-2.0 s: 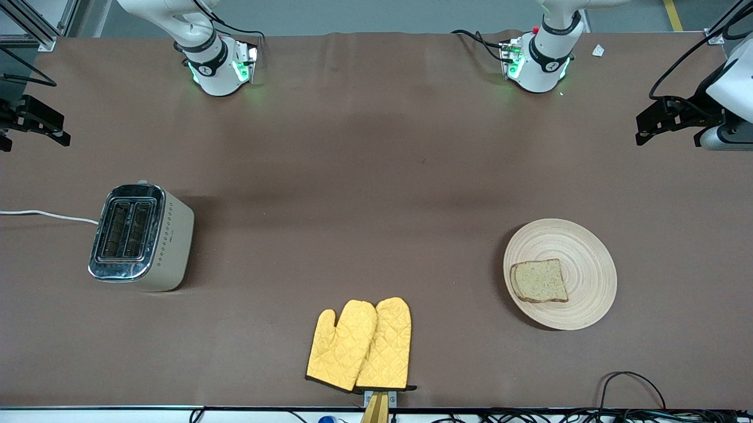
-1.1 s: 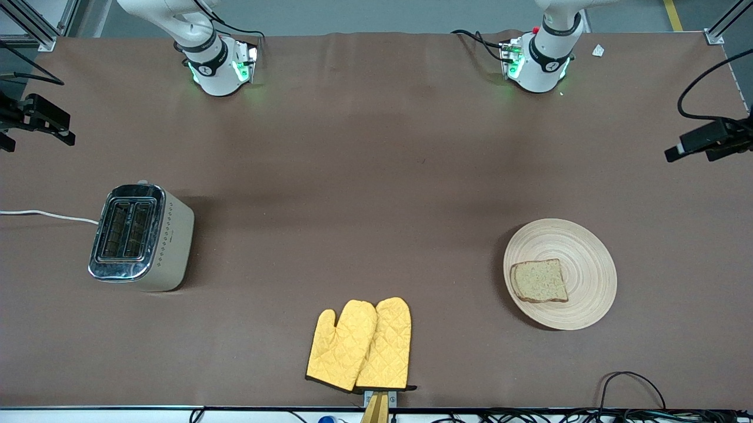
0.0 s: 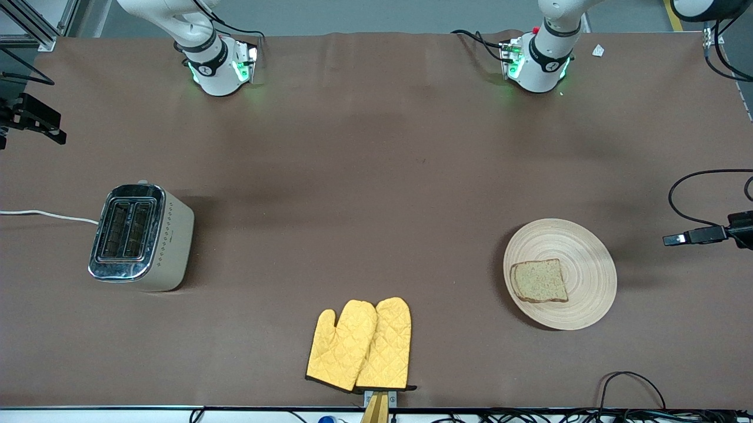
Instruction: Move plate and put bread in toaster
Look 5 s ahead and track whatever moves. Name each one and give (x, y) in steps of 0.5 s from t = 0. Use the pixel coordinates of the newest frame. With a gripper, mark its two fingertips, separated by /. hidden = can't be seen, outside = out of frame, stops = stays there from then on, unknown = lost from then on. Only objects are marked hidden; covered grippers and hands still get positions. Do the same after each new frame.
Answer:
round wooden plate: (560, 274) (560, 274) (560, 274) (560, 274) (559, 274) (558, 274) (558, 274) (552, 274) (515, 259) (475, 245) (429, 237)
slice of bread: (539, 281) (539, 281) (539, 281) (539, 281) (538, 281) (537, 281) (536, 281) (530, 282) (491, 263) (450, 248) (405, 240)
robot's left gripper: (665, 241)/(671, 242) (641, 248)/(644, 250) (626, 253)/(628, 254) (621, 258)/(623, 259) (607, 266)/(610, 266) (601, 267)/(603, 267) (600, 267)/(601, 267) (600, 270)/(601, 270) (585, 267)/(585, 268) (525, 254)/(525, 256) (454, 252)/(455, 254)
robot's right gripper: (7, 145)/(63, 140) (6, 144)/(62, 140) (7, 144)/(63, 139) (7, 143)/(62, 139) (2, 142)/(58, 139) (4, 142)/(59, 138) (13, 141)/(68, 136) (13, 140)/(68, 136) (13, 140)/(68, 136) (23, 150)/(74, 146) (66, 180)/(109, 181)

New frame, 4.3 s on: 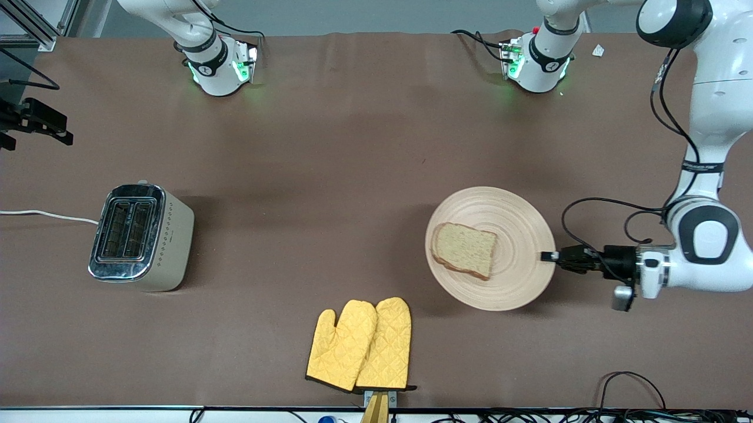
round wooden plate: (491, 248) (444, 240) (398, 232) (362, 227) (362, 231) stops
slice of bread: (465, 250) (420, 242) (375, 234) (341, 229) (340, 234) (340, 237) (340, 237) (340, 237) (340, 237) (341, 237) (333, 237)
robot's left gripper: (545, 257)/(545, 259) (474, 255)/(475, 257) (420, 241)/(421, 243) (408, 235)/(409, 236) (404, 240)/(406, 240) (402, 242)/(409, 246) (414, 252)/(433, 261) (436, 242)/(465, 243) (525, 203)/(562, 200) (625, 168)/(674, 167) (641, 149)/(694, 149)
robot's right gripper: (17, 145)/(70, 141) (47, 165)/(93, 166) (116, 209)/(156, 209) (200, 241)/(236, 239) (260, 234)/(293, 236) (300, 224)/(327, 227) (304, 228)/(320, 230) (305, 228)/(321, 230) (308, 229)/(321, 230) (312, 229)/(323, 230) (318, 229)/(319, 230)

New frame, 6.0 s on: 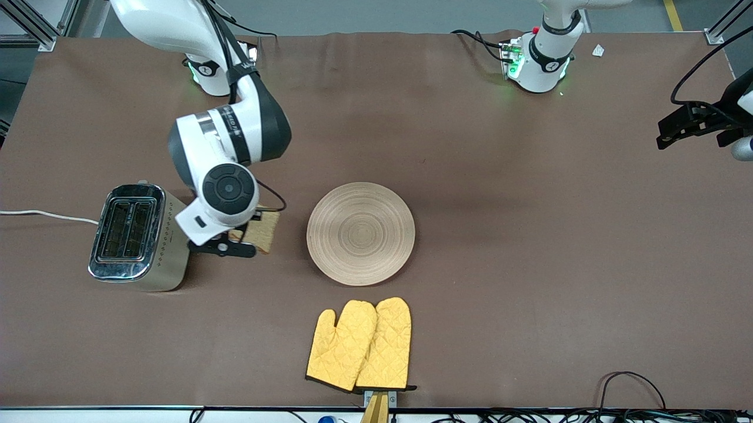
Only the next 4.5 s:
slice of bread: (254, 229) (196, 226) hidden (103, 216) (111, 221) hidden (131, 234) stops
robot's left gripper: (660, 145)/(716, 142) (657, 134)/(711, 132) (658, 135)/(712, 133) (657, 138)/(711, 135) (658, 138)/(711, 135) (659, 138)/(712, 135) (658, 139)/(712, 137) (655, 140)/(709, 138) (654, 140)/(708, 138) (639, 138)/(693, 138)
robot's right gripper: (228, 214)/(230, 214) (118, 209)/(120, 209) (77, 209)/(79, 209) (83, 218)/(85, 218) (101, 231)/(104, 231) (93, 233)/(123, 235) (79, 203)/(131, 212) (8, 159)/(62, 169) outside/(24, 142) outside/(35, 138)

